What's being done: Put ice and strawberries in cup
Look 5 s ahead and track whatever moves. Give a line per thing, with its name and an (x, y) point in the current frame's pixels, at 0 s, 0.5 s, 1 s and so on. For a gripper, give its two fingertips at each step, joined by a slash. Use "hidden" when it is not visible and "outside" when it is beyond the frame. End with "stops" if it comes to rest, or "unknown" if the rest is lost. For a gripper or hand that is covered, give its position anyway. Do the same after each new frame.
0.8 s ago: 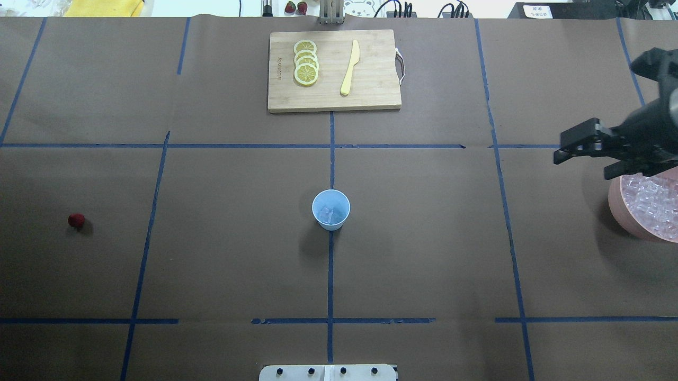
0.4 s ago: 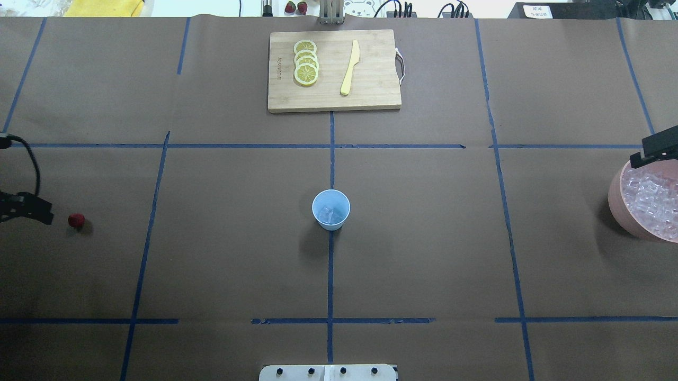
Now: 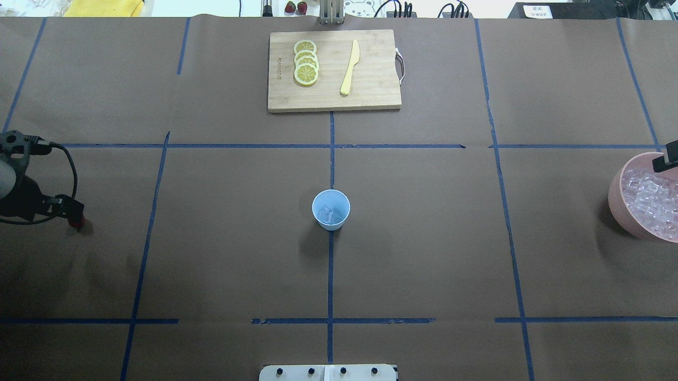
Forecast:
red strawberry: (76, 221) (76, 221) (76, 221) (121, 218) (178, 213) (237, 212) (298, 220) (317, 219) (330, 216) (339, 215) (339, 215)
left gripper: (76, 222)/(76, 207) (82, 224)/(84, 209) (79, 226)/(81, 214) (122, 223)/(124, 211) (179, 218)/(181, 207) (237, 217)/(239, 205) (298, 224)/(302, 214) (316, 219)/(321, 207) (327, 211)/(333, 197) (306, 200)/(311, 186) (222, 187)/(226, 172)

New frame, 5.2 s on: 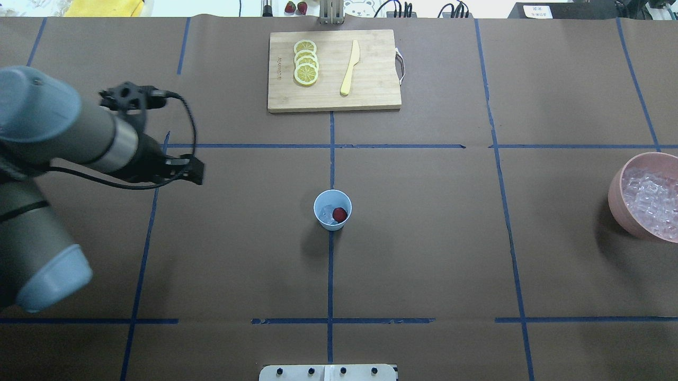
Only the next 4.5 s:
left gripper: (195, 182)/(198, 167) (65, 164)/(69, 155) outside outside outside outside outside outside outside outside

